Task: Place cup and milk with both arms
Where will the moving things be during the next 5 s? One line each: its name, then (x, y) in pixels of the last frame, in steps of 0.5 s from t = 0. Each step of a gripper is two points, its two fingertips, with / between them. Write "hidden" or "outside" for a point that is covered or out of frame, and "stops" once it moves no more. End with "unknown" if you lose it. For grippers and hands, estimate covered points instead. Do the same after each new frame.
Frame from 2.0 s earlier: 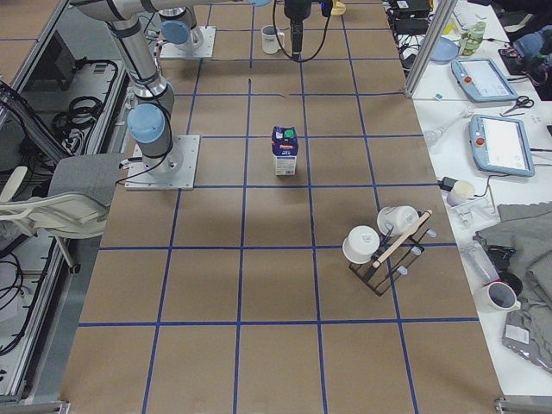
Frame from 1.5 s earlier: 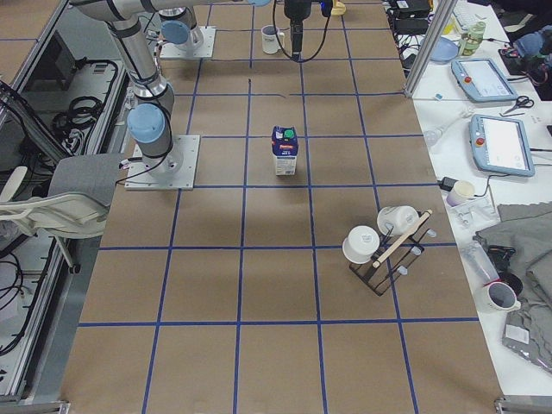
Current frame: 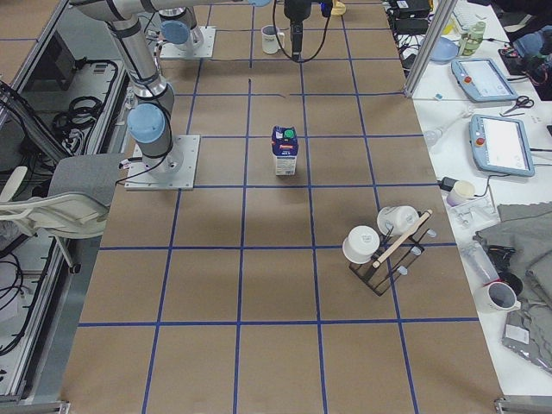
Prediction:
white mug: (271, 40) (271, 40) (271, 40) (271, 40) (271, 40) (271, 40) (274, 42) (276, 44) (274, 58) (269, 76) (271, 83)
robot's left gripper: outside outside outside (277, 10)/(277, 20) (271, 21)/(271, 31) (267, 29)/(267, 37) (270, 32)/(270, 33) (274, 33)/(274, 33) (272, 51)/(272, 52) (266, 67)/(266, 67) (267, 75)/(267, 76)

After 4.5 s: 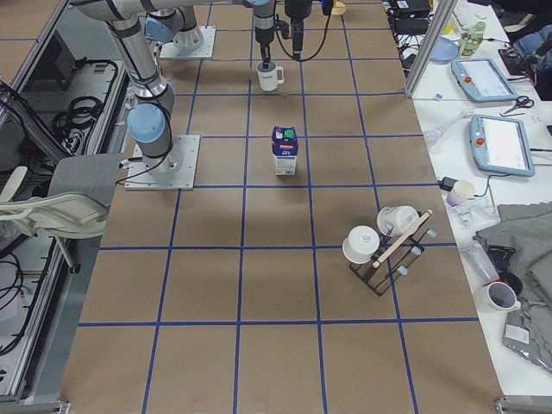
blue and white milk carton: (285, 151) (285, 151) (285, 151) (285, 151) (285, 151) (285, 151) (285, 149) (287, 140) (288, 130) (278, 105) (272, 89)
robot's left gripper: (266, 67)/(266, 68) (267, 75)/(267, 76) (272, 66)/(272, 73) (283, 35)/(282, 46) outside outside stops
robot's right gripper: (295, 42)/(296, 59) (296, 42)/(296, 59) (296, 47)/(297, 64) (300, 78)/(300, 96) (298, 111)/(298, 131) (286, 125)/(286, 145) (284, 135)/(284, 148) (286, 137)/(286, 144) (286, 114)/(287, 121) (277, 85)/(276, 91) (270, 74)/(269, 80)

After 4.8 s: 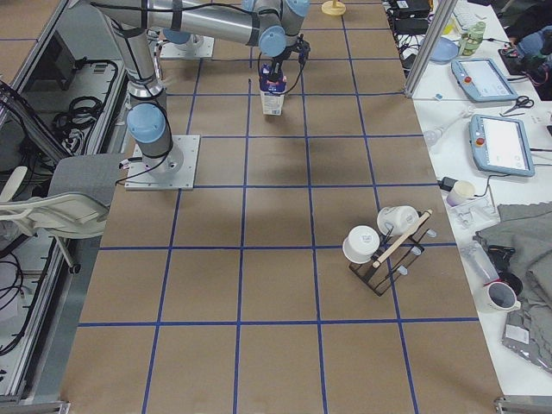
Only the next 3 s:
robot's right gripper: (271, 77)/(271, 83) (270, 74)/(269, 79) (271, 74)/(270, 82) (277, 63)/(275, 78) (289, 36)/(288, 51) (295, 30)/(297, 46) (304, 36)/(305, 53)

